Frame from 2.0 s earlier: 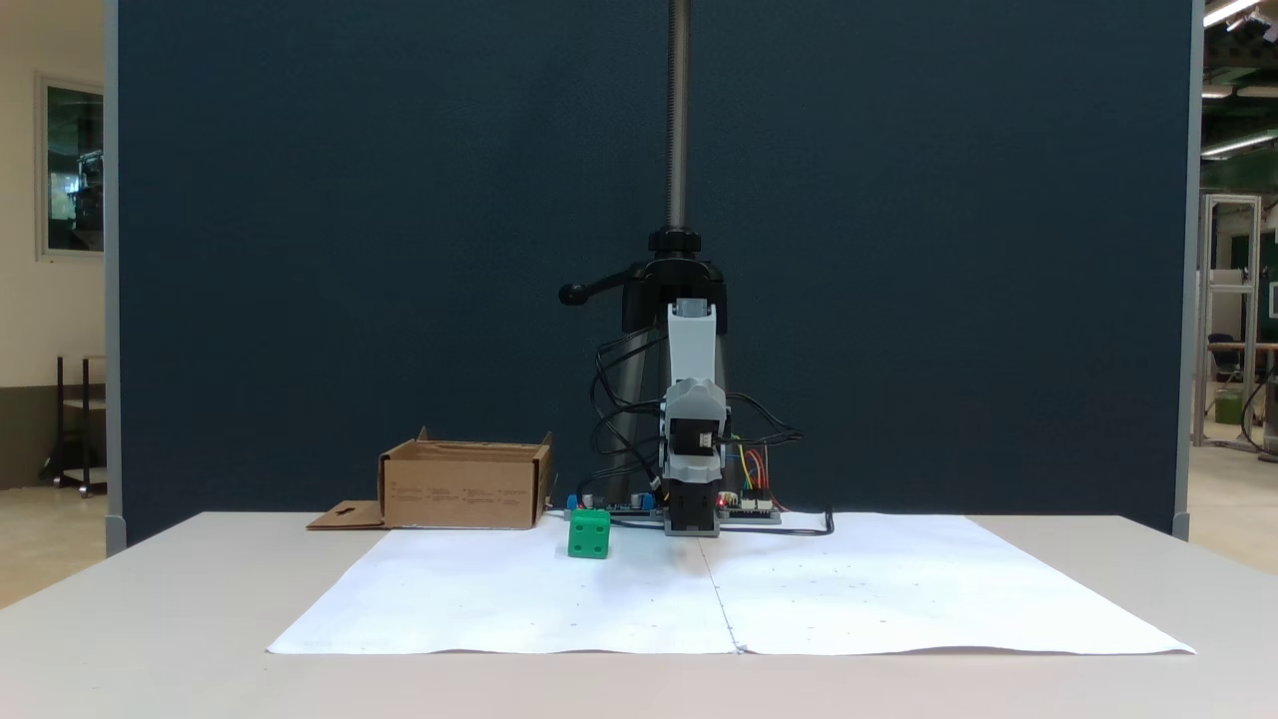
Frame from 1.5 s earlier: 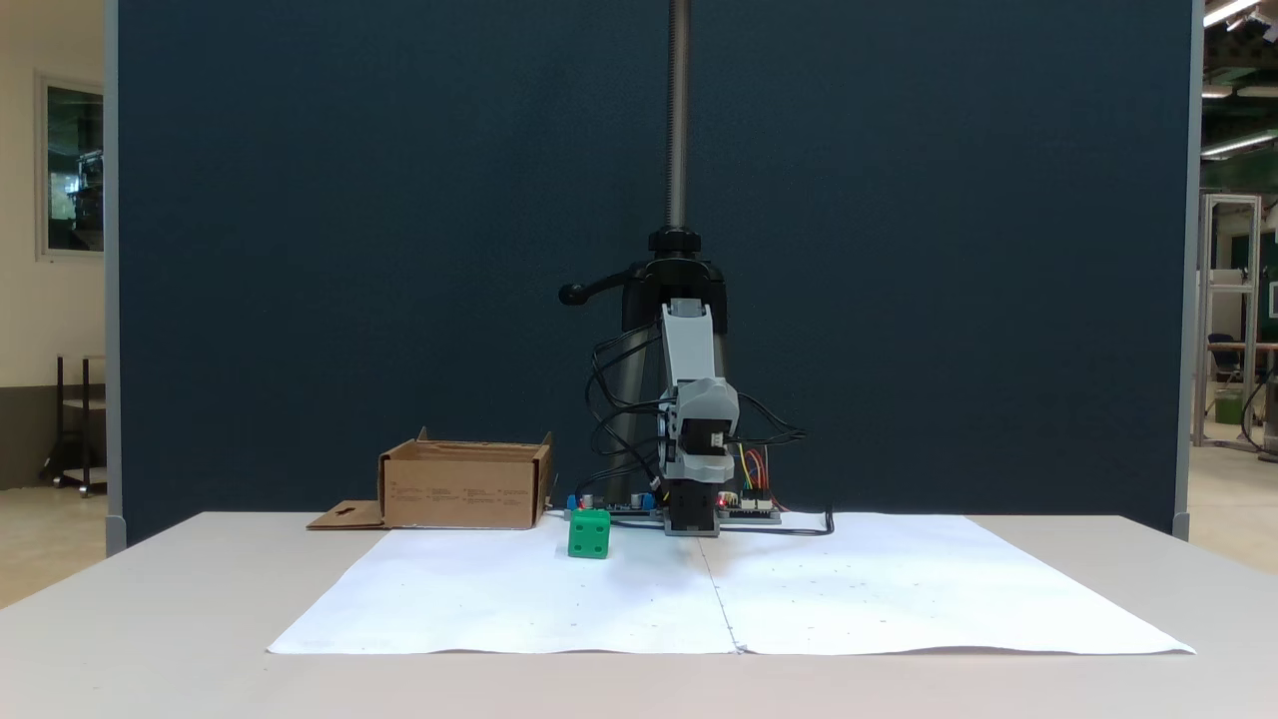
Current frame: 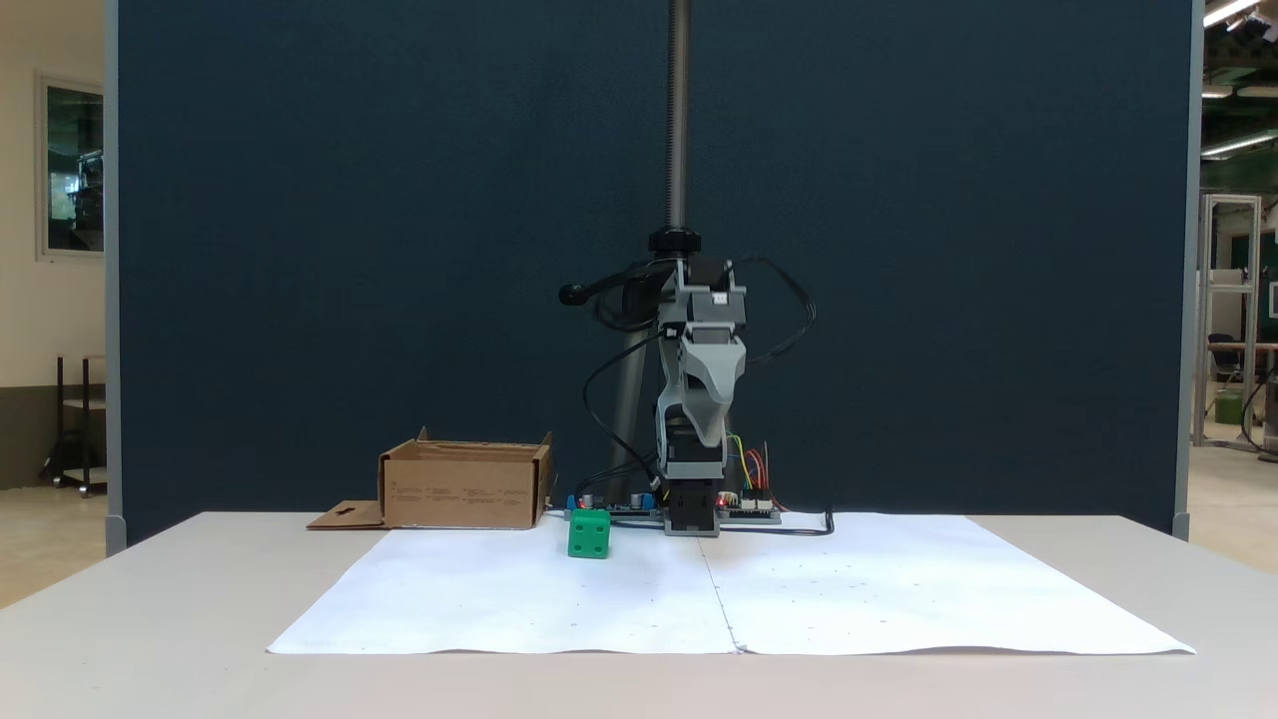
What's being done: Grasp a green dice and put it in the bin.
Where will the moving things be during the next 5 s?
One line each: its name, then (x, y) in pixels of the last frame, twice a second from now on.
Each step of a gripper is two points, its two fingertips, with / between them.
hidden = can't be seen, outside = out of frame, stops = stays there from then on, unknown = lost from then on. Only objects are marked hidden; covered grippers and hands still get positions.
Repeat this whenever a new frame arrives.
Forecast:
gray robot gripper: (713, 443)/(711, 437) (693, 445)/(693, 440) (673, 447)/(675, 443) (649, 461)/(651, 457) (627, 465)/(633, 467) (615, 503)/(621, 499) (585, 505)/(601, 511) (591, 515)/(603, 518) (595, 525)/(606, 526) (584, 531)/(598, 532) (581, 541)/(596, 539)

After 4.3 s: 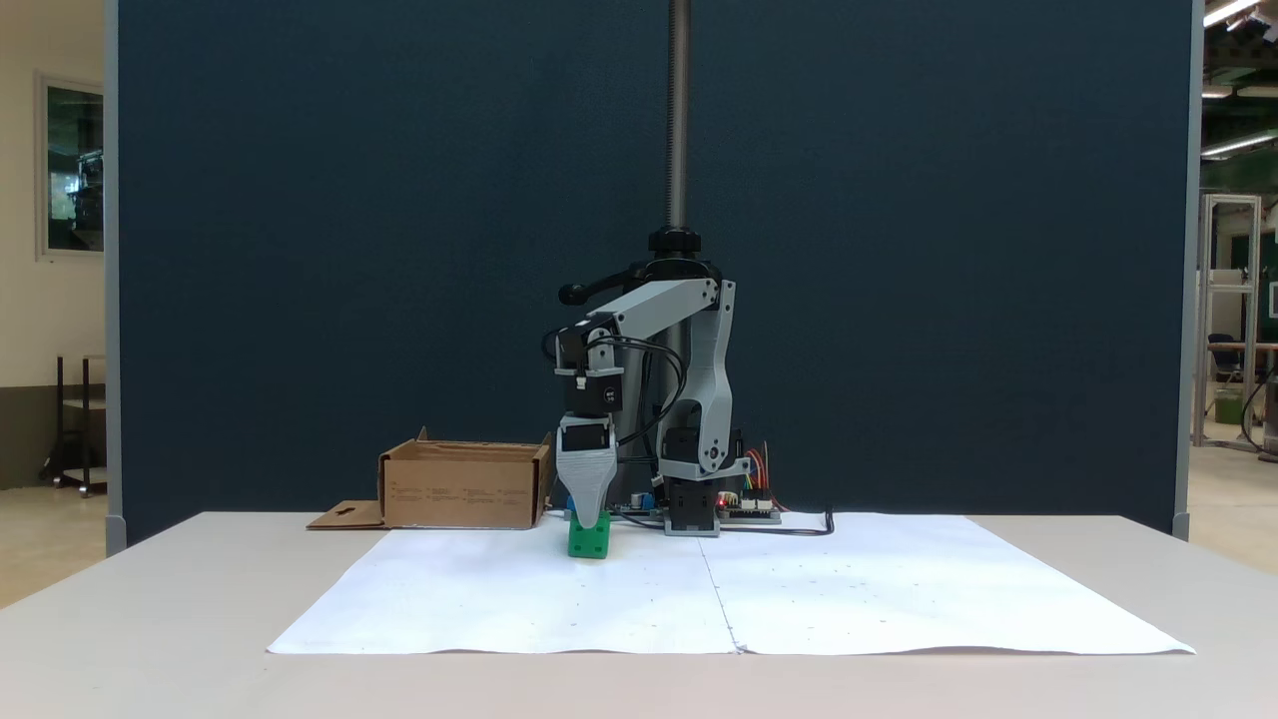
green dice: (589, 533) (589, 533) (589, 533) (589, 533) (589, 533) (589, 533) (589, 533) (589, 535) (589, 537) (587, 536) (517, 467)
gray robot gripper: (589, 527)/(601, 529) (577, 537)/(593, 537) (587, 546)/(600, 542) (587, 538)/(601, 538) (593, 538)/(604, 539) (590, 542)/(602, 542) (587, 548)/(600, 545) (576, 552)/(591, 547) (575, 558)/(591, 549) (573, 559)/(589, 549) (493, 476)/(519, 488)

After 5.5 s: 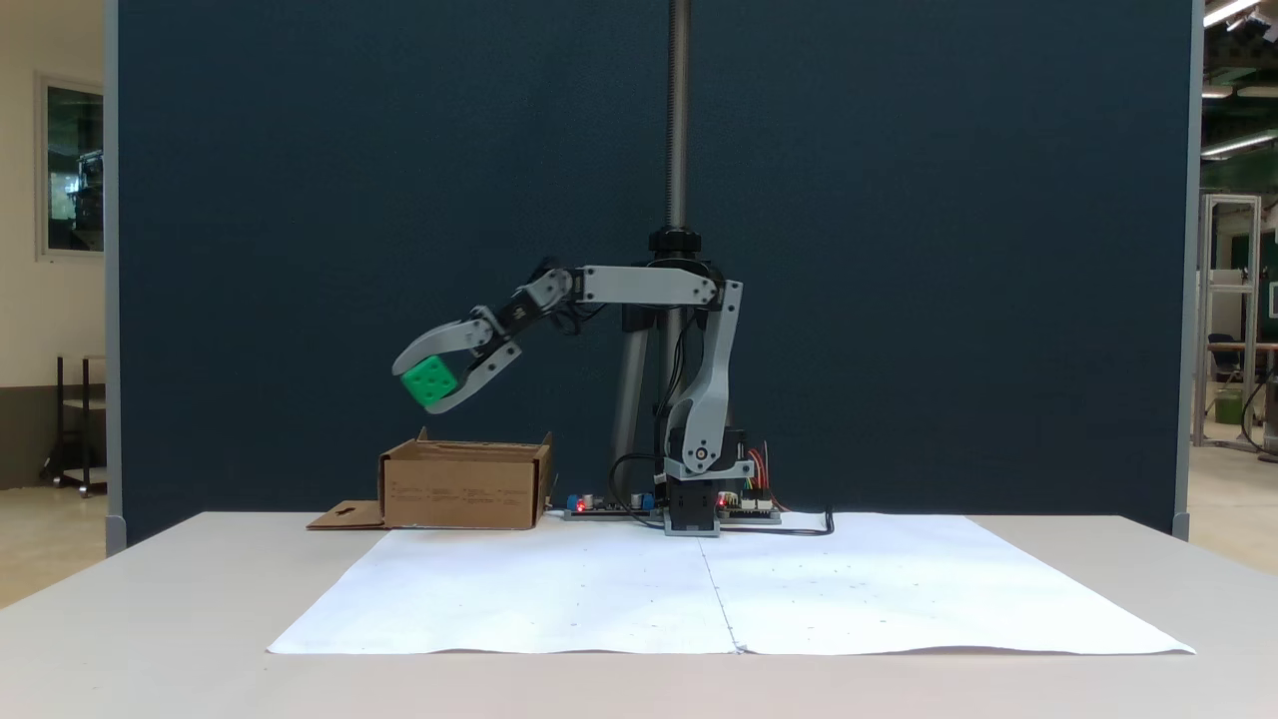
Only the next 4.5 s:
green dice: (429, 382) (443, 397) (457, 437) hidden hidden hidden hidden hidden hidden hidden
gray robot gripper: (393, 372)/(431, 411) (417, 397)/(453, 423) (431, 441)/(471, 461) (398, 378)/(446, 423) (419, 278)/(454, 355) (625, 278)/(635, 368) (687, 404)/(688, 449) (699, 510)/(697, 510) (698, 436)/(697, 443) (697, 361)/(697, 376)

